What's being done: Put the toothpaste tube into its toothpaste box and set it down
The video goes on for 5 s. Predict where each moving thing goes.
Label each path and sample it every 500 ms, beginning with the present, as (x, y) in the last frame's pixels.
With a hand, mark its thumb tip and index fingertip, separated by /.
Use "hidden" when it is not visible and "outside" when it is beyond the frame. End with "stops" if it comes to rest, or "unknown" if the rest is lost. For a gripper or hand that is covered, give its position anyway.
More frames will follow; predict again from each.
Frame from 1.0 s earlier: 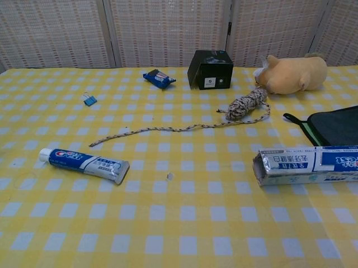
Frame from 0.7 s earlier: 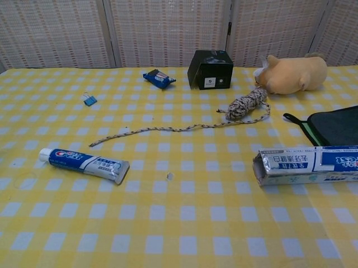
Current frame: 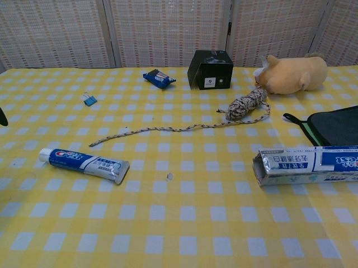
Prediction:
toothpaste tube: (84, 165) (84, 165) (84, 165) (84, 165) (83, 166) (84, 161) (90, 142) (85, 125) (74, 117) (71, 107) (72, 89)
toothpaste box: (314, 165) (314, 165) (314, 165) (314, 165) (314, 165) (314, 165) (314, 165) (314, 165) (314, 165) (312, 163) (308, 157)
left robot hand: (0, 165)/(7, 125) (55, 183)/(78, 147) (74, 176)/(95, 151) (81, 178)/(100, 154) (86, 179)/(101, 159) (91, 171)/(99, 153) (91, 146)/(93, 124) (79, 123)/(75, 95) (69, 114)/(62, 85) (66, 105)/(57, 75) (66, 85)/(57, 57)
right robot hand: outside outside outside outside outside outside outside outside (342, 176)/(314, 132) (326, 177)/(306, 144) (315, 168)/(301, 137)

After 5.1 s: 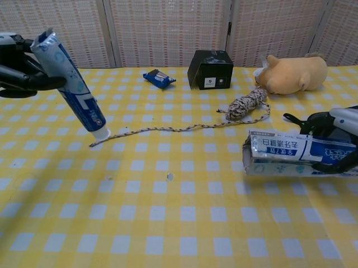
toothpaste tube: (73, 85) (76, 55) (80, 26) (93, 1) (106, 1) (117, 6) (119, 10) (119, 11) hidden hidden hidden
toothpaste box: (307, 156) (277, 126) (250, 125) (211, 121) (174, 121) (157, 113) (152, 99) (148, 92) (159, 104) (189, 129) (216, 161)
left robot hand: (66, 82)/(57, 54) (67, 44)/(55, 14) (66, 1)/(58, 0) outside outside (104, 0)/(93, 0) (103, 0)/(93, 0) (100, 0)/(91, 0) (81, 21)/(81, 3) (38, 68)/(54, 17) (0, 88)/(15, 47)
right robot hand: (312, 166)/(300, 136) (285, 143)/(286, 109) (259, 146)/(261, 112) (218, 142)/(227, 112) (181, 142)/(192, 114) (163, 133)/(176, 107) (159, 121)/(173, 95) (158, 114)/(171, 88) (170, 123)/(179, 95) (198, 144)/(199, 114) (221, 168)/(216, 136)

